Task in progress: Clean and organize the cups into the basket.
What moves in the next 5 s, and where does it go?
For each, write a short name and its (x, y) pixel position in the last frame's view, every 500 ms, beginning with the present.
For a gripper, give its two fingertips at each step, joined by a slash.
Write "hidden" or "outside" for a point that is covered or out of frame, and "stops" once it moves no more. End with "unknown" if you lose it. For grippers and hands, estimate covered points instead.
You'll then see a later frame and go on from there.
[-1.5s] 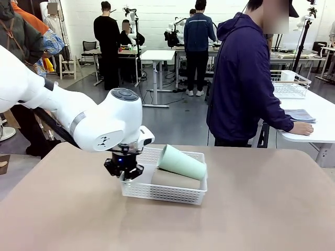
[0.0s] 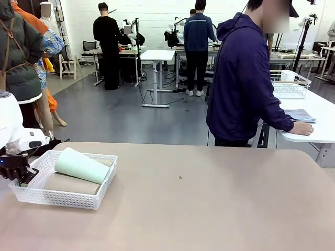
robot's left gripper: (29, 189)/(10, 183) (32, 187)/(7, 181) (31, 187)/(6, 180) (33, 177)/(5, 173) (9, 146)/outside outside outside outside outside outside outside

